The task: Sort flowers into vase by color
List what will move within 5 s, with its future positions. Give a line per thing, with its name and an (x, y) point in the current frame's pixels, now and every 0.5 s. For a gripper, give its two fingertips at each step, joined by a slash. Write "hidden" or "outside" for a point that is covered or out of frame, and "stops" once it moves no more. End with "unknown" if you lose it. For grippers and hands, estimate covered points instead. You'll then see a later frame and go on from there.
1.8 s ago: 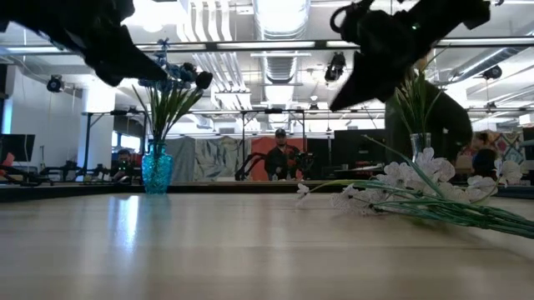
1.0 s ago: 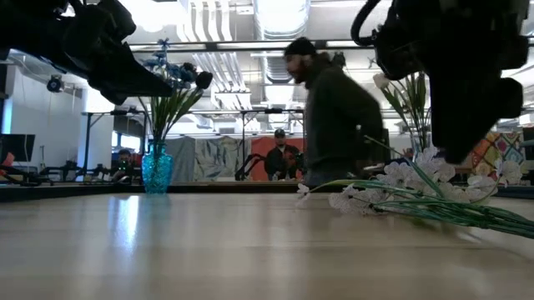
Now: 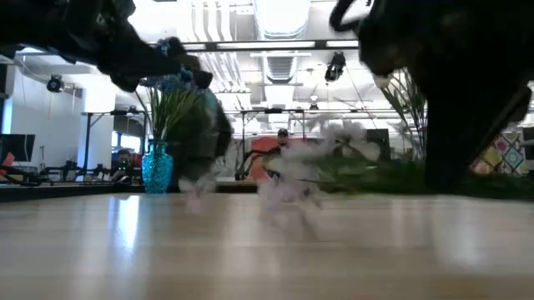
white flower bunch with green stems: (363, 173) (342, 21) (385, 13) (430, 16) (449, 16) (451, 19) (418, 21) (385, 24) (373, 30) (398, 35) (435, 30)
robot's left gripper: (180, 71)/(180, 71) (202, 44)/(202, 44) (203, 61)/(203, 61) (201, 58)/(201, 58) stops
robot's right gripper: (437, 177)/(437, 177) (365, 26)/(365, 26) (375, 7)/(375, 7) outside outside outside (432, 6)/(432, 6) (395, 4)/(395, 4) (364, 35)/(364, 36) (407, 54)/(407, 54) (433, 42)/(433, 42)

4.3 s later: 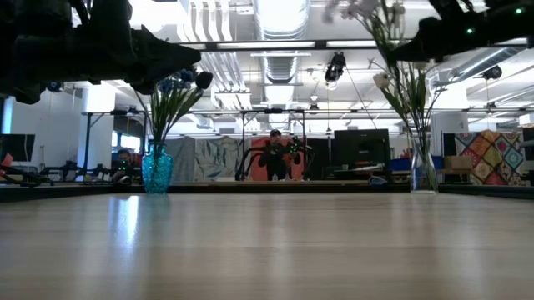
white flower bunch with green stems: (384, 37) (420, 32) (439, 32) (431, 40) (431, 46) (436, 48) (429, 62) (424, 79) (420, 91) (424, 97) (428, 100)
robot's right gripper: (388, 54)/(388, 54) (431, 43)/(431, 43) (432, 31)/(432, 31) (418, 50)/(418, 50) (427, 60)/(427, 60) (433, 58)/(433, 58) (425, 69)/(425, 69) (420, 81)/(424, 80) (414, 90)/(427, 88) (403, 95)/(417, 92) (411, 96)/(425, 92)

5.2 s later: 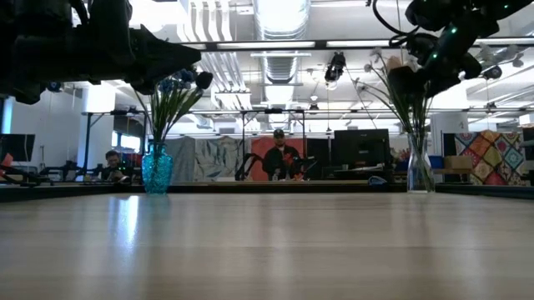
robot's left gripper: (201, 55)/(201, 55) (201, 56)/(201, 56) (201, 57)/(201, 57) (201, 61)/(201, 61) (199, 61)/(199, 61) (198, 66)/(198, 66) (181, 77)/(181, 77) (176, 78)/(176, 78) (167, 74)/(167, 74) (158, 93)/(158, 93) (142, 90)/(142, 90)
robot's right gripper: (409, 99)/(425, 95) (412, 107)/(432, 101) (422, 111)/(440, 105) (427, 110)/(442, 107) (423, 98)/(430, 98) (406, 100)/(407, 101) (392, 91)/(392, 91) (421, 82)/(421, 82) (423, 74)/(423, 74) (416, 83)/(416, 83) (414, 85)/(414, 85)

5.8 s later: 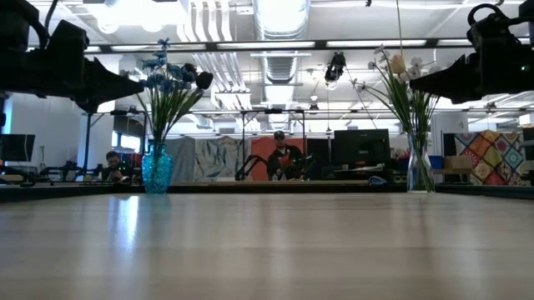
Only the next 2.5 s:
robot's left gripper: (143, 90)/(143, 90) (145, 96)/(145, 96) (146, 94)/(146, 94) (146, 95)/(146, 95) (146, 97)/(146, 97) (147, 101)/(147, 101)

